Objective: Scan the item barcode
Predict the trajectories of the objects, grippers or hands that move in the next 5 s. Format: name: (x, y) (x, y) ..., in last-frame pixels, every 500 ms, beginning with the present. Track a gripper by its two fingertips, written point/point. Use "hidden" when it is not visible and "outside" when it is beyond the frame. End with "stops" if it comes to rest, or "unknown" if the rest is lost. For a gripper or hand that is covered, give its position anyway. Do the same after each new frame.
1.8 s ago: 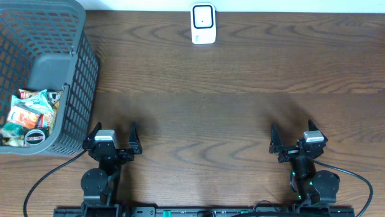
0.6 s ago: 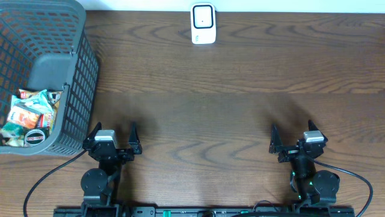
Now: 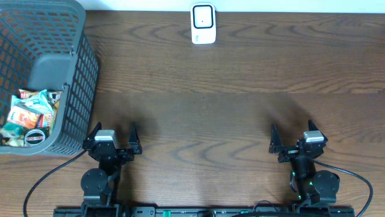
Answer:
robot's left gripper: (101, 124)/(132, 123) (101, 124)/(132, 123) (101, 124)/(132, 123) (101, 124)/(132, 123) (110, 113)/(141, 120) (116, 104)/(144, 116) (143, 65)/(166, 90) (88, 9)/(119, 25) outside outside/(21, 38) outside/(27, 82)

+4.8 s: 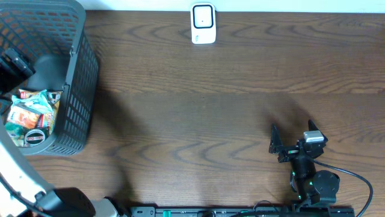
small orange tissue pack: (23, 116) (23, 116) (23, 116) (23, 116) (24, 117) (25, 117) hidden hidden (74, 42) (165, 66) (200, 92)
round black tin: (35, 137) (35, 137) (35, 137) (35, 137) (36, 137) (38, 137) (39, 138) (53, 139) (63, 139) stops
robot's left gripper: (1, 83)/(29, 62) (7, 118)/(31, 93) (5, 131)/(25, 106) (11, 122)/(31, 100) (16, 125)/(29, 110) (24, 121)/(28, 116) (24, 120)/(25, 119) outside (90, 32)/(91, 31) (179, 64)/(181, 64) (195, 91)/(204, 90)

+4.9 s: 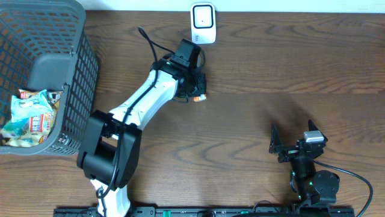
teal wipes packet: (31, 106) (31, 106) (31, 106) (31, 106) (31, 106) (31, 106) (31, 106) (30, 104) (14, 77) (122, 119) (185, 145)
robot's left gripper: (197, 90)/(200, 89) (194, 89)/(207, 88) (122, 53)/(141, 48) outside/(16, 68) (13, 114)/(22, 90) (25, 112)/(31, 91) (30, 111)/(34, 97) (36, 111)/(37, 110) outside (78, 37)/(78, 36) (168, 61)/(170, 60)

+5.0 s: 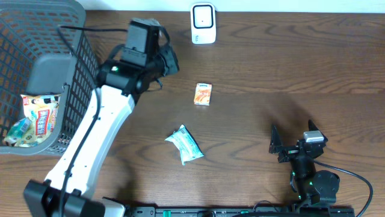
small orange tissue pack: (203, 94) (203, 94) (203, 94) (203, 94) (203, 94) (203, 94) (203, 94) (205, 92) (211, 87) (214, 84) (214, 84)
teal wipes packet: (185, 145) (185, 145) (185, 145) (187, 142) (189, 139) (187, 112) (182, 84) (186, 91) (193, 91) (197, 90) (195, 86)
robot's left gripper: (168, 61)/(170, 60) (154, 116)/(176, 110) (168, 145)/(188, 136) (175, 151)/(190, 141) (185, 138)/(187, 137) (179, 79)/(180, 79) (177, 79)/(178, 79) (177, 96)/(178, 95) (187, 95)/(188, 94) (195, 86)/(196, 86) (189, 80)/(201, 78)

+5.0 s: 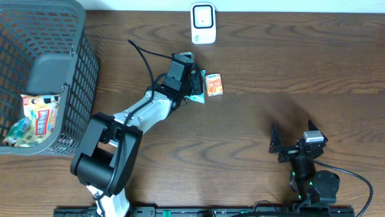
large yellow snack bag: (39, 120) (39, 120) hidden (39, 120) (39, 120) (39, 120) (39, 120) (39, 119) (25, 92) (44, 38) (114, 36)
robot's left gripper: (189, 80)/(201, 78) (164, 68)/(180, 66) (95, 92)/(126, 85) outside/(29, 35) (3, 73)/(22, 48) (28, 96)/(40, 74) (40, 108)/(48, 94) (45, 104)/(46, 103) (0, 71)/(0, 70) (19, 21)/(20, 20) (138, 27)/(139, 27)

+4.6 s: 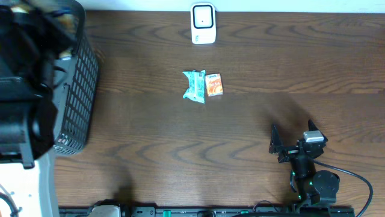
large yellow snack bag: (48, 27) (131, 38) (214, 48) (257, 68) stops
robot's left gripper: (46, 15)/(47, 14) (156, 30)/(157, 30) (218, 28)/(220, 29) (240, 40)/(241, 40) (216, 34)/(226, 37) (34, 38)/(67, 23) outside/(14, 74) (12, 108)/(41, 99) (11, 123)/(40, 118) (16, 123)/(41, 121) (14, 125)/(33, 122)

